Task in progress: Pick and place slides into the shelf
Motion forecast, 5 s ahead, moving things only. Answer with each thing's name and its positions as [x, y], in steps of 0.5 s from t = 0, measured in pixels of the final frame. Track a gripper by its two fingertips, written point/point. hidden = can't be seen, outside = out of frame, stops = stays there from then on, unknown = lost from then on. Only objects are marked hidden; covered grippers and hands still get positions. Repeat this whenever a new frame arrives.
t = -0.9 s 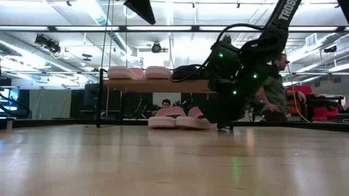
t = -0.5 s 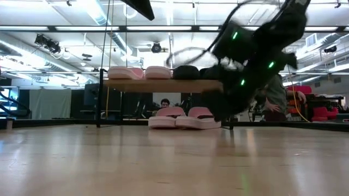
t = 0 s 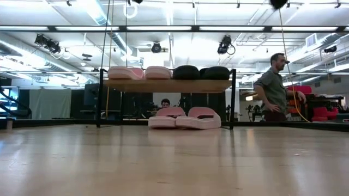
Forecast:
robot's left gripper: [142, 3]/[143, 3] outside outside outside outside [96, 3]/[95, 1] [104, 30]/[104, 28] [105, 45]/[106, 44] [105, 46]/[105, 45] [106, 49]/[106, 48] [107, 54]/[108, 53]
robot's right gripper: outside outside outside outside outside outside outside [307, 2]/[306, 3] [305, 10]/[304, 12] [305, 23]/[304, 24] [305, 25]/[304, 26]

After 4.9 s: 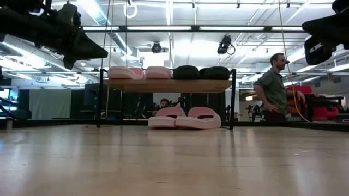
robot's left gripper: [107, 54]/[108, 53] [107, 54]/[108, 53] [102, 50]/[102, 48] [93, 43]/[93, 42] [90, 53]/[88, 52] [89, 50]/[88, 49] stops

